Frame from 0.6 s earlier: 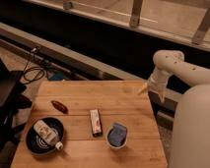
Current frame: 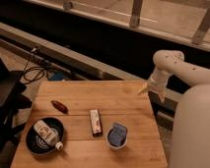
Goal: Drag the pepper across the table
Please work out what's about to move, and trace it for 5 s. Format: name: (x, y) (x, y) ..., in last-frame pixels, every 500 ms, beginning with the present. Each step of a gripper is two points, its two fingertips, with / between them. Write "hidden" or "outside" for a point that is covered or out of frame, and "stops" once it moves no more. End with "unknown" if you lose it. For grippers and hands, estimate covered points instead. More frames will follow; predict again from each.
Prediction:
robot gripper: (138, 94)/(162, 102) (134, 94)/(159, 101) (130, 94)/(155, 100) (127, 93)/(152, 99) (123, 93)/(148, 98) (120, 92)/(144, 97) (116, 92)/(141, 96) (112, 92)/(137, 95) (109, 91)/(133, 94) (105, 91)/(130, 93) (101, 91)/(126, 92)

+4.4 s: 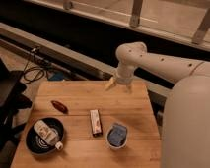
robot gripper: (106, 91)/(131, 93) (102, 91)/(127, 92) (98, 91)/(122, 91) (94, 91)/(118, 90) (90, 91)/(114, 89) (85, 92)/(110, 87) (81, 92)/(106, 86) (77, 92)/(102, 85) (73, 92)/(98, 84) (69, 92)/(94, 83) (65, 92)/(90, 82)

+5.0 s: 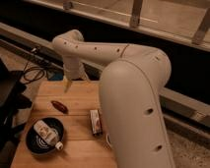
robot gripper: (65, 92)/(90, 82) (63, 94)/(88, 84) (62, 96)/(85, 87) (60, 97)/(83, 89) (58, 99)/(81, 92) (56, 101)/(79, 94) (54, 103)/(77, 97) (52, 105)/(74, 99) (51, 106)/(72, 102) (49, 108)/(70, 104) (47, 110)/(68, 107)

